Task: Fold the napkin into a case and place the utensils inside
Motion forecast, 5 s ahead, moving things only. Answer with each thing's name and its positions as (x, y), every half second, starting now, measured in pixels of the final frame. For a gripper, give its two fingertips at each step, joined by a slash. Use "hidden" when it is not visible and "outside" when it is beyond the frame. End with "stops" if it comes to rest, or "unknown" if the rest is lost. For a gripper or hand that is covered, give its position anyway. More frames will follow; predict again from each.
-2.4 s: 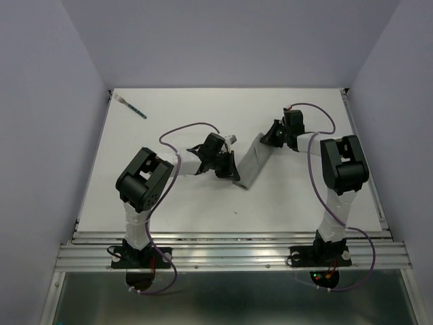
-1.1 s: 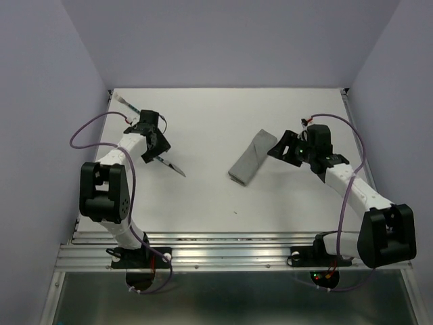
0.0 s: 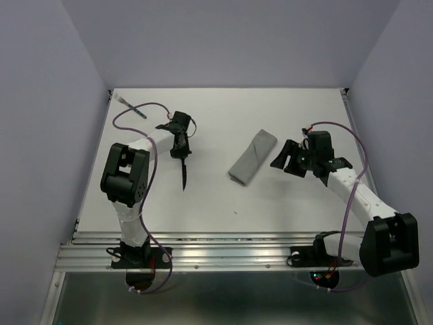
grey folded napkin: (253, 157) (253, 157) (253, 157) (253, 157) (253, 157) (253, 157) (253, 157) (251, 160) (247, 166) (243, 170) (242, 170)
green-handled knife: (183, 165) (212, 162) (229, 163) (233, 169) (237, 169) (239, 169) (239, 170) (239, 170) (239, 171) (237, 171) (236, 169)
robot's left gripper: (183, 157)/(183, 157) (216, 156)/(216, 156) (235, 158)/(235, 158) (241, 163)/(241, 163) (242, 164)/(242, 164) (244, 163)/(244, 163) (245, 165)/(245, 165) (245, 166)/(245, 166) (245, 165)/(245, 165) (243, 162)/(243, 162) (241, 162)/(241, 162)
robot's right gripper: (271, 164)/(283, 169) (273, 165)/(286, 170) (274, 165)/(287, 170) (274, 165)/(287, 170) (274, 165)/(287, 170) (279, 147)/(285, 151) (276, 126)/(278, 128) (264, 132)/(266, 134) (256, 140)/(258, 141) (255, 144)/(256, 145) (254, 145)/(255, 146)

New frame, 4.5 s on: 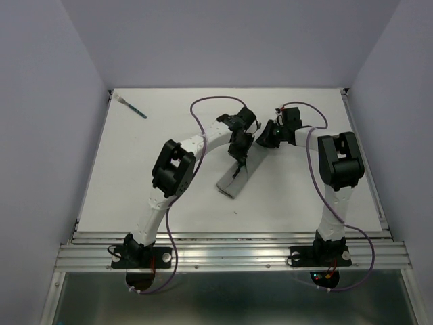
robot's left gripper: (243, 162)/(243, 162) (241, 162)/(241, 162) (241, 160)/(241, 160) (241, 160)/(241, 160) (240, 157)/(244, 159) (237, 159)/(241, 161) (228, 153)/(232, 155) (169, 133)/(179, 131) (131, 115)/(141, 108) (135, 119)/(143, 112) (137, 118)/(139, 116)
robot's right gripper: (255, 144)/(256, 145) (254, 145)/(255, 146) (254, 146)/(255, 146) (253, 146)/(254, 146) (252, 147)/(253, 147) (251, 148)/(252, 148) (254, 149)/(256, 150) (261, 141)/(268, 143) (261, 145)/(268, 148) (261, 154)/(269, 157) (261, 153)/(269, 157)

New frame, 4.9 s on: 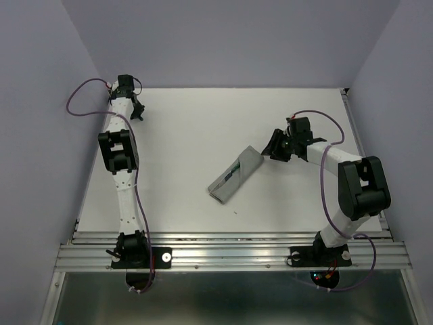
green-handled fork: (130, 107) (148, 125) hidden hidden (177, 144) (177, 144) (186, 130) (188, 126) (188, 125) (189, 125) (186, 128)
robot's left gripper: (136, 118)/(139, 115) (144, 128)/(146, 127) (178, 158)/(189, 153) (194, 150)/(206, 145) (178, 140)/(190, 136) (174, 160)/(187, 156) (189, 128)/(201, 125) (185, 113)/(197, 116) (184, 117)/(193, 125) (186, 119)/(195, 127) (191, 125)/(191, 125)
robot's right gripper: (262, 153)/(269, 157) (261, 153)/(269, 156) (263, 152)/(271, 155) (265, 152)/(273, 156) (266, 153)/(276, 157) stops

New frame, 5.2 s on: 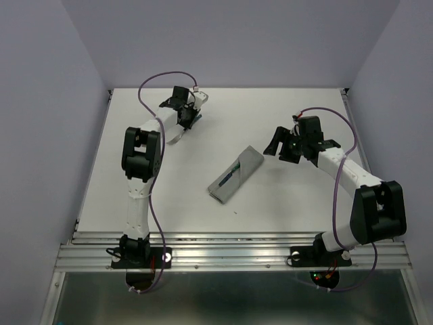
green-handled fork: (185, 130) (190, 160) (191, 164) (191, 167) (200, 177) (216, 192) (219, 192) (225, 184) (232, 180) stops
robot's left gripper: (191, 126)/(191, 126) (195, 155)/(195, 155) (193, 159)/(197, 160) (195, 160)/(195, 160) (207, 168)/(207, 168) (224, 187)/(224, 187) (226, 188)/(226, 188) (234, 181)/(235, 181) (240, 177)/(241, 178) stops
robot's right gripper: (264, 152)/(277, 158) (263, 153)/(277, 158) (263, 151)/(277, 157) (263, 150)/(276, 155) (260, 150)/(271, 154) (260, 148)/(263, 150) (259, 149)/(262, 151) (257, 150)/(260, 152) stops

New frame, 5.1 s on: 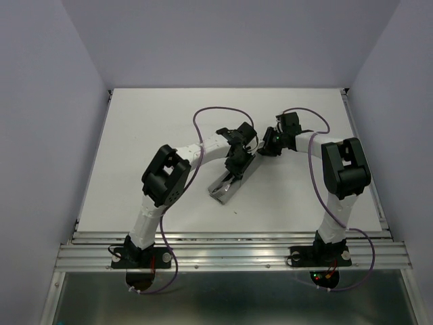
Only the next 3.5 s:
robot's left gripper: (238, 176)/(241, 179) (234, 176)/(240, 180) (232, 183)/(235, 185) (234, 182)/(235, 183) (237, 178)/(238, 179) (232, 176)/(241, 182) (225, 156)/(240, 166) (191, 127)/(213, 132)
robot's right gripper: (255, 152)/(258, 153) (253, 153)/(257, 154) (253, 153)/(256, 154) (253, 153)/(257, 155) (254, 153)/(257, 155) (251, 150)/(261, 155) (272, 134)/(291, 141) (293, 136)/(313, 146)

